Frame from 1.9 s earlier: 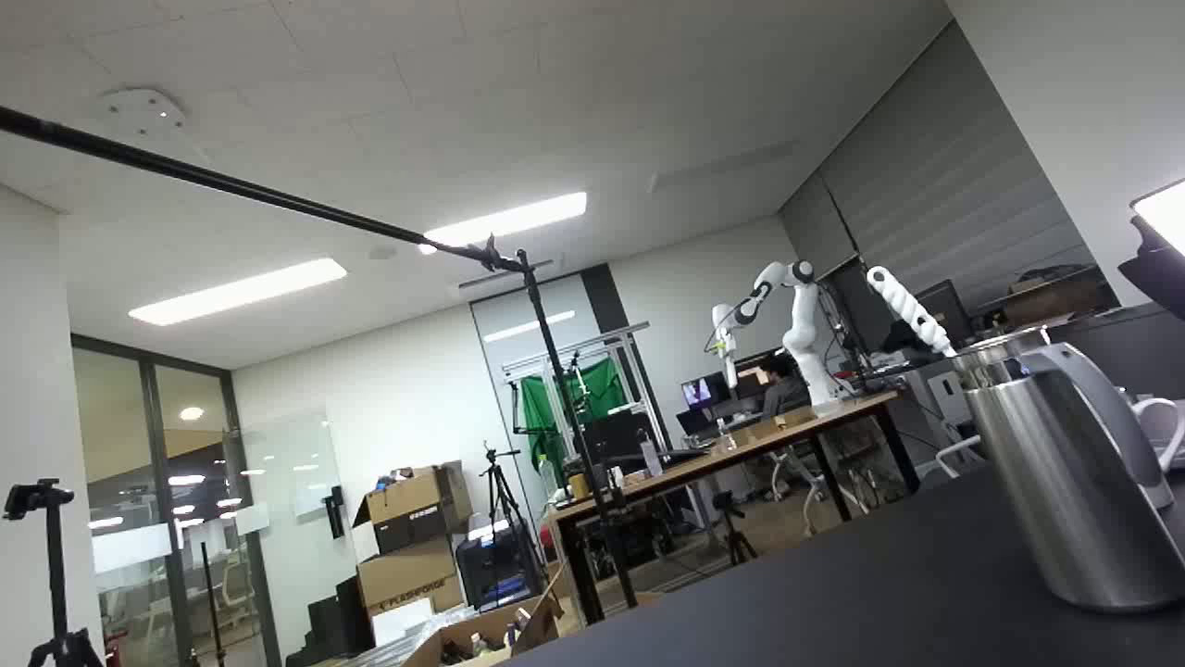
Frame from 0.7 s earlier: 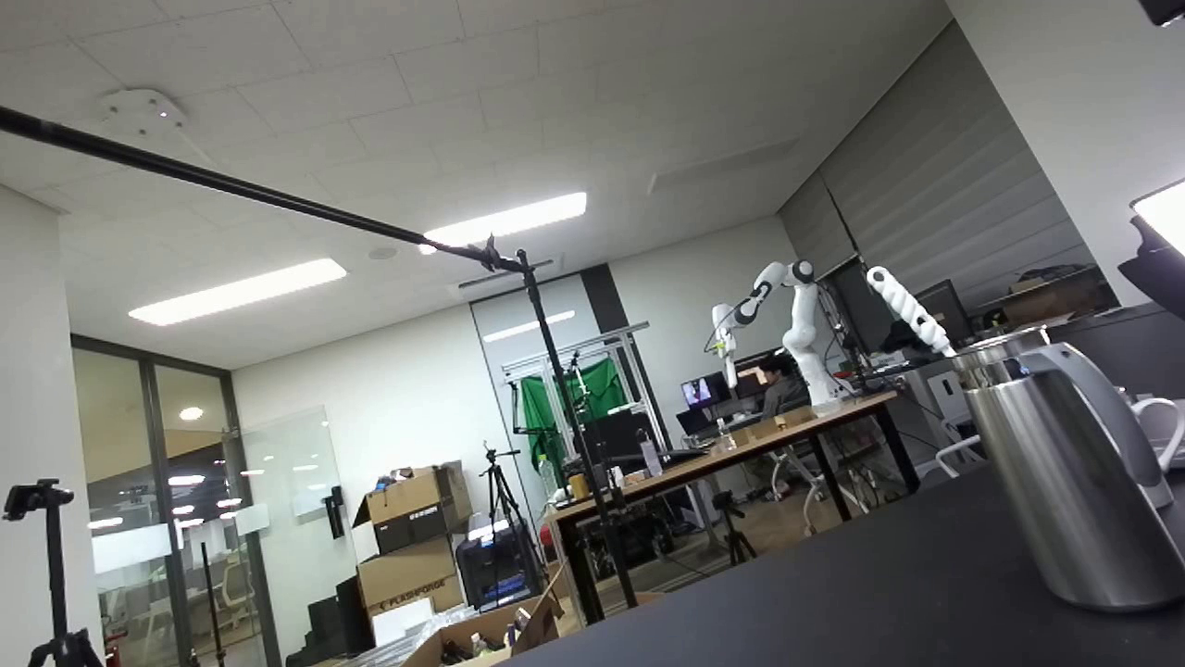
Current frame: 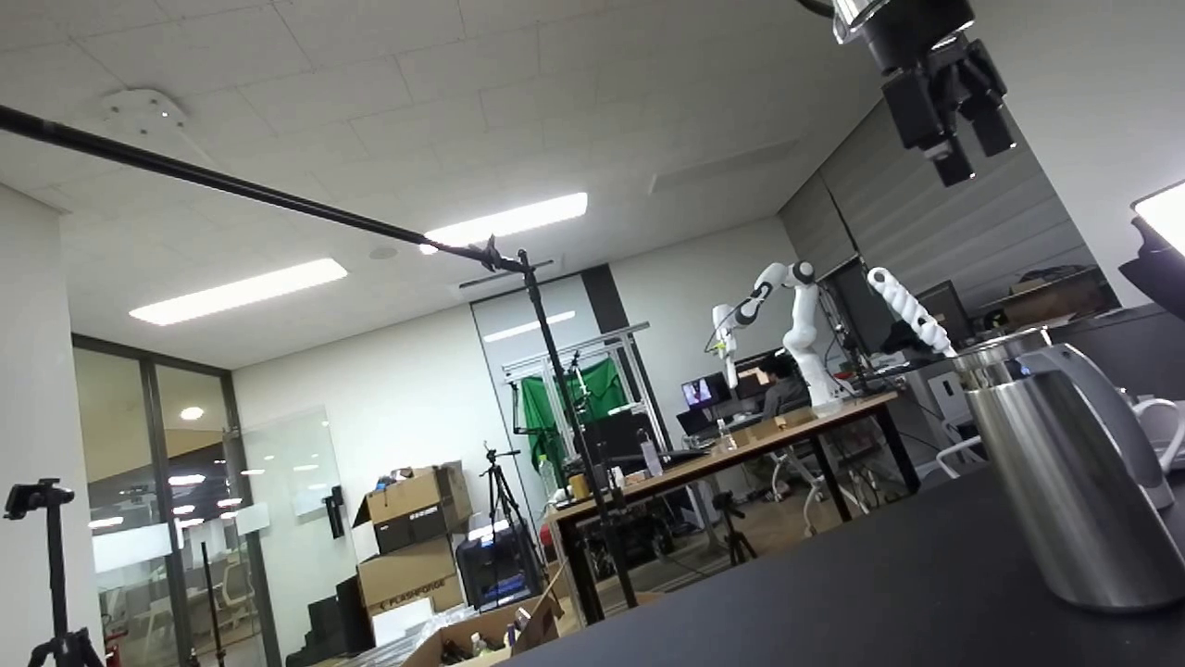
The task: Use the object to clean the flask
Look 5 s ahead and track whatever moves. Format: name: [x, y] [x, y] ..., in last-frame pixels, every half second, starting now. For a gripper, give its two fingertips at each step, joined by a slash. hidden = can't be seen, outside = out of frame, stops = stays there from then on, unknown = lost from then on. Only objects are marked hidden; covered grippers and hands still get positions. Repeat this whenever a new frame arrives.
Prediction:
gripper: [993, 152]/[960, 179] [948, 185]/[930, 201] [939, 189]/[929, 201] [894, 256]/[917, 253] [858, 313]/[898, 302] [894, 300]/[914, 289] [945, 260]/[946, 259] [921, 266]/[939, 253] [891, 292]/[913, 280] [915, 318]/[919, 315] [921, 319]/[921, 320]

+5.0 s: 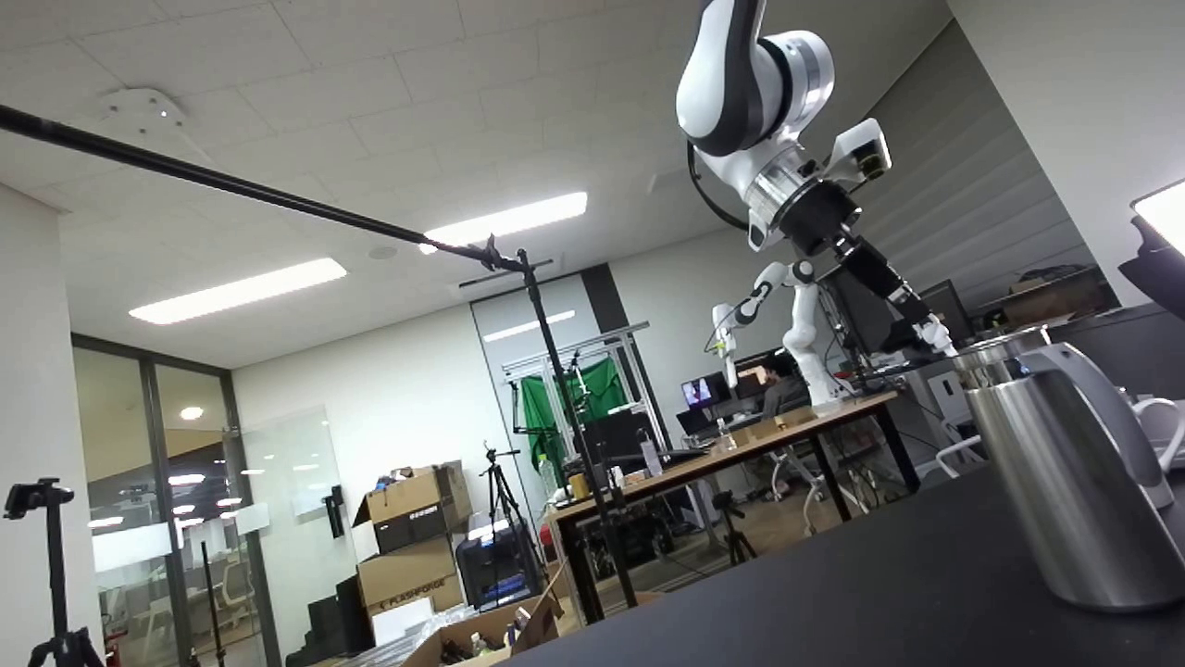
white bottle brush: [952, 352] [970, 343] [988, 334] [997, 337] [991, 319] [986, 301] [977, 287] [1001, 338] [997, 348] [963, 302] [957, 305]
steel flask with handle: [1070, 469] [1070, 469] [1070, 469] [1070, 468] [1069, 466] [1067, 464] [1061, 459] [1061, 459] [1061, 459] [1040, 461] [1030, 461]
gripper: [921, 319]/[921, 320] [945, 301]/[944, 302] [962, 284]/[959, 286] [978, 293]/[974, 298] [984, 294]/[978, 298] [975, 267]/[970, 271] [935, 216]/[930, 220] [977, 282]/[973, 287] [977, 302]/[973, 306] [928, 244]/[924, 249] [911, 224]/[906, 228]

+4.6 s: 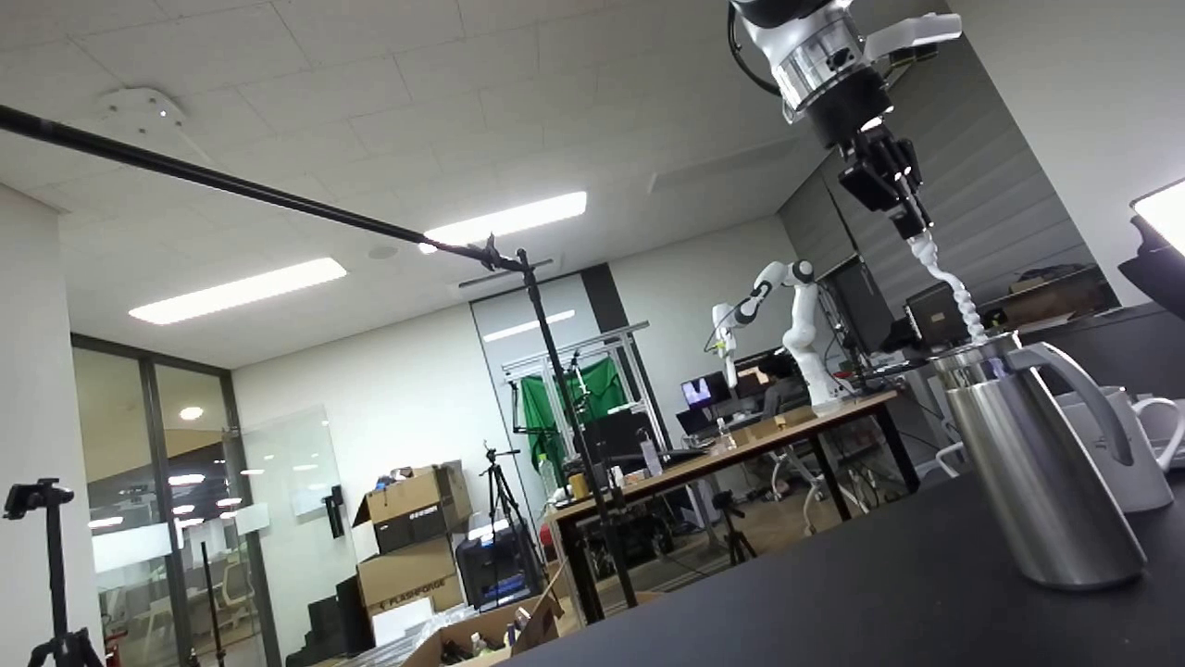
white bottle brush: [955, 291] [957, 308] [958, 325] [954, 337] [931, 329] [952, 354] [957, 360] [956, 361] [955, 361] [944, 351] [936, 339]
steel flask with handle: [1035, 461] [1029, 461] [1023, 460] [1017, 458] stops
gripper: [918, 230]/[913, 234] [916, 236]/[912, 240] [954, 304]/[949, 309] [931, 286]/[927, 290] [892, 271]/[888, 275] [933, 319]/[928, 322] [934, 308]/[929, 311] [906, 283]/[901, 286] [934, 318]/[929, 320] [922, 305]/[917, 307] [908, 278]/[903, 280]

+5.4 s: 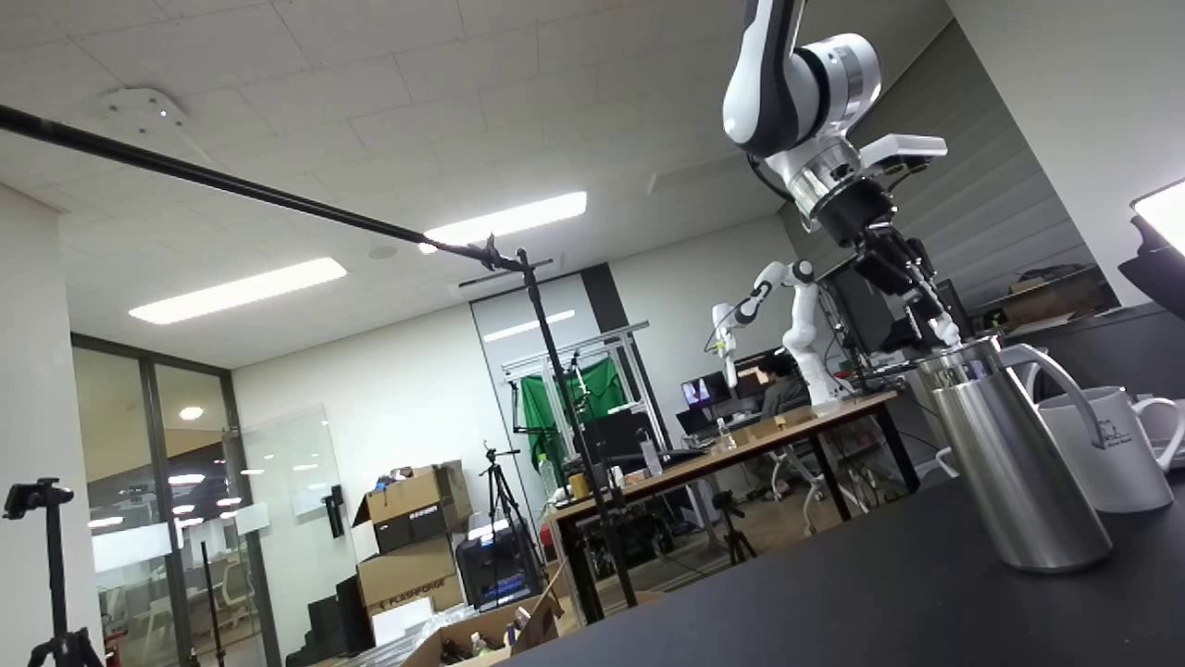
white bottle brush: [961, 359] [948, 351] [924, 311] [952, 349] [946, 353] [934, 327] [930, 321] [928, 328] [931, 338] [937, 349] [940, 355]
gripper: [938, 314]/[933, 316] [926, 306]/[922, 308] [894, 260]/[889, 262] [922, 292]/[918, 295] [928, 312]/[924, 314] [898, 269]/[893, 272] [922, 299]/[917, 301] [920, 309]/[916, 312] [875, 247]/[870, 249] [893, 273]/[889, 275] [918, 312]/[914, 314]

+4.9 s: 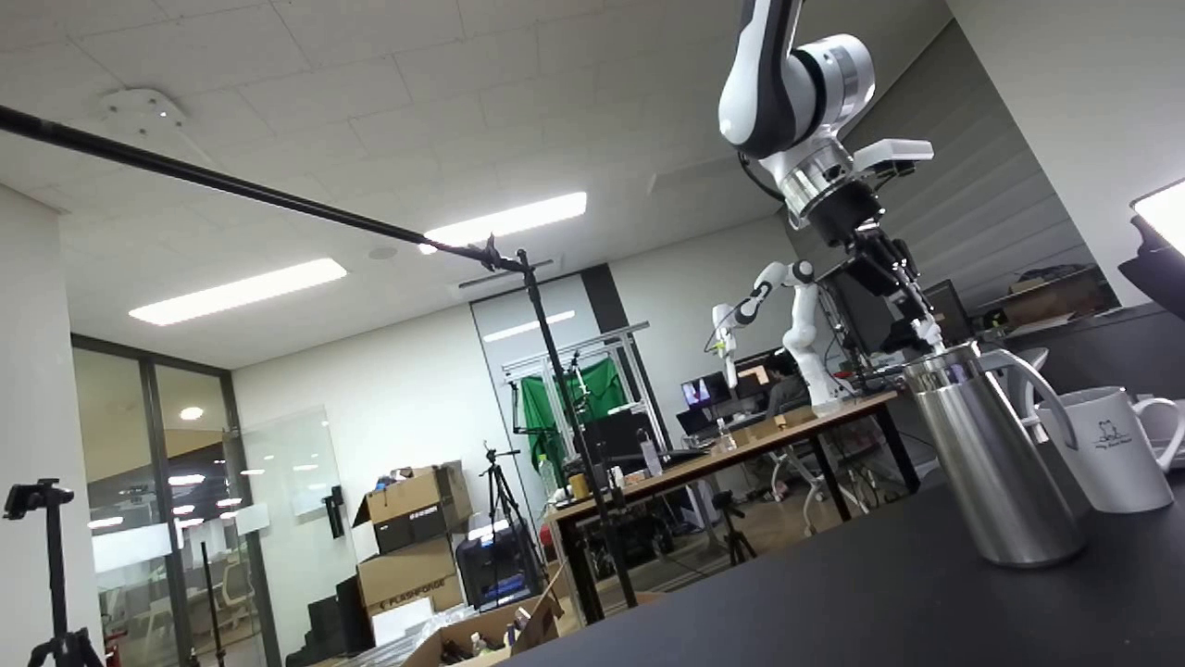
white bottle brush: [942, 359] [922, 327] [913, 330] [930, 360] [904, 315] [911, 339] [902, 331] [892, 321] [890, 328] [903, 369] [891, 341]
steel flask with handle: [991, 454] [989, 454] [989, 454] [989, 454] [989, 454] [984, 454] [978, 454] [972, 454] [968, 454] stops
gripper: [921, 315]/[917, 317] [874, 259]/[870, 261] [894, 282]/[890, 285] [908, 318]/[904, 321] [863, 266]/[859, 269] [882, 287]/[878, 290] [893, 320]/[889, 323] [846, 256]/[842, 259] [858, 283]/[854, 286] [880, 329]/[877, 332] [845, 266]/[842, 269]

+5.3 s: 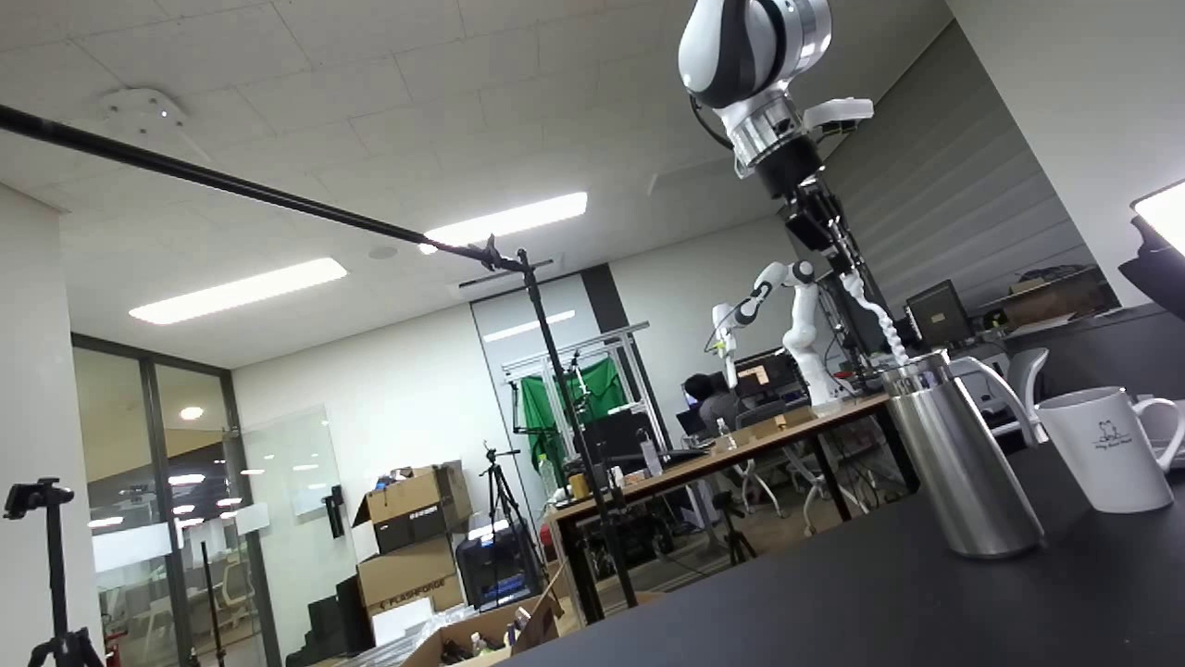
white bottle brush: [883, 322] [882, 317] [881, 312] [883, 318] [899, 368] [883, 330] [870, 314] [892, 360] [881, 341] [876, 328] [891, 350]
steel flask with handle: [959, 454] [955, 455] [951, 455] [950, 456] [958, 456] [954, 456] [935, 458] stops
gripper: [848, 270]/[845, 272] [886, 337]/[883, 340] [858, 287]/[854, 290] [846, 261]/[843, 264] [881, 330]/[878, 334] [839, 275]/[837, 278] [826, 250]/[823, 253] [864, 325]/[862, 328] [842, 291]/[840, 294] [835, 260]/[832, 263] [876, 322]/[873, 325]

